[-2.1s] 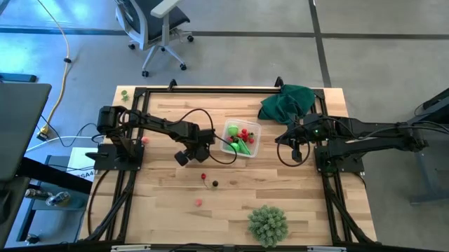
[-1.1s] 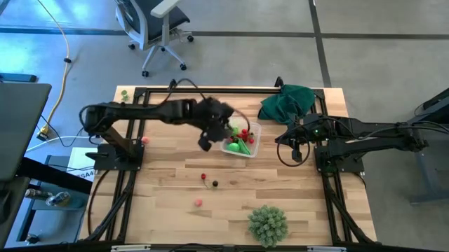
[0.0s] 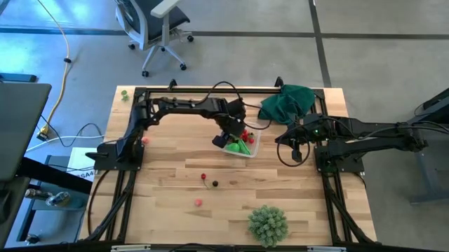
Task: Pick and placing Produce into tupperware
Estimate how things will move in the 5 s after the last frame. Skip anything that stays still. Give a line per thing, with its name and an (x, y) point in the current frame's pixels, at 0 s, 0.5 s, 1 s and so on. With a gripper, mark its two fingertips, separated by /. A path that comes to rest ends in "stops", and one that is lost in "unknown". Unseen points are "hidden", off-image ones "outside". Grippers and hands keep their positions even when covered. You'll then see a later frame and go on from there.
robot's left gripper: (238, 136)/(235, 141) (238, 136)/(234, 141) (239, 135)/(234, 143) (236, 130)/(231, 138) (212, 137)/(208, 142) (191, 147)/(188, 153) (162, 137)/(164, 142) (147, 139)/(151, 143) (143, 135)/(148, 139) (140, 135)/(145, 138) (139, 135)/(143, 138)

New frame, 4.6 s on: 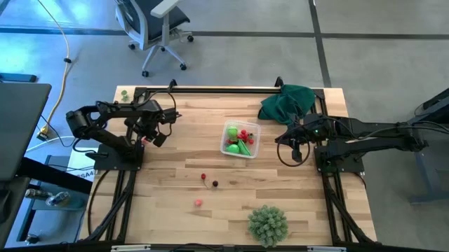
robot's left gripper: (140, 136)/(144, 139) (139, 135)/(142, 137) (140, 136)/(140, 136) (140, 135)/(140, 135) (138, 137)/(139, 137) (141, 139)/(141, 139) (145, 142)/(145, 142) (151, 148)/(151, 148) (156, 150)/(156, 150) (164, 146)/(164, 146) (166, 145)/(167, 145)

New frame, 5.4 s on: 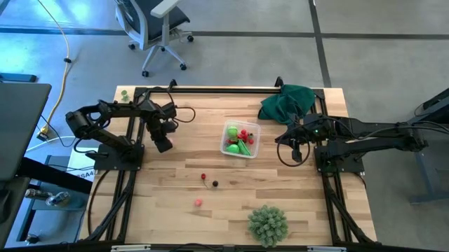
robot's left gripper: (164, 148)/(164, 148) (170, 156)/(170, 156) (179, 148)/(179, 148) (175, 144)/(175, 144) (168, 138)/(167, 141) (169, 135)/(165, 143) (169, 135)/(168, 143) (169, 135)/(170, 143) (170, 135)/(172, 143) stops

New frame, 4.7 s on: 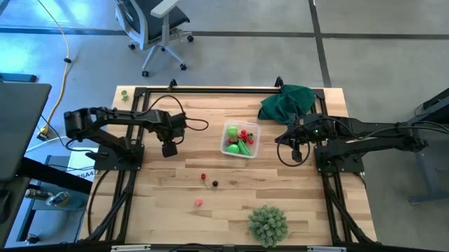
robot's left gripper: (170, 139)/(172, 146) (169, 136)/(171, 144) (169, 137)/(171, 144) (170, 139)/(171, 143) (171, 138)/(172, 142) (200, 124)/(201, 128) (232, 116)/(232, 121) (241, 128)/(240, 132) (237, 136)/(236, 139) stops

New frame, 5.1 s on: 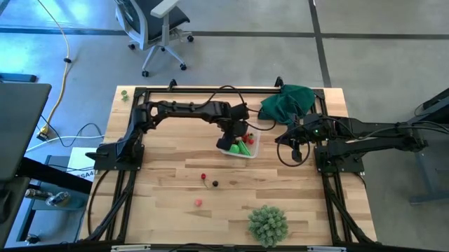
robot's left gripper: (238, 134)/(235, 140) (227, 134)/(223, 141) (214, 155)/(209, 162) (199, 168)/(194, 176) (200, 168)/(193, 173) (207, 171)/(200, 174) (207, 175)/(199, 176) stops

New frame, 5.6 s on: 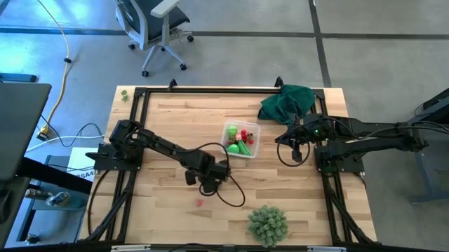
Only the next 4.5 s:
robot's left gripper: (214, 176)/(210, 177) (222, 163)/(219, 165) (241, 135)/(239, 138) (238, 134)/(236, 137) (233, 133)/(231, 136) (233, 132)/(230, 137) (231, 130)/(227, 136) (218, 151)/(214, 156) (217, 182)/(210, 186) (216, 183)/(210, 187)

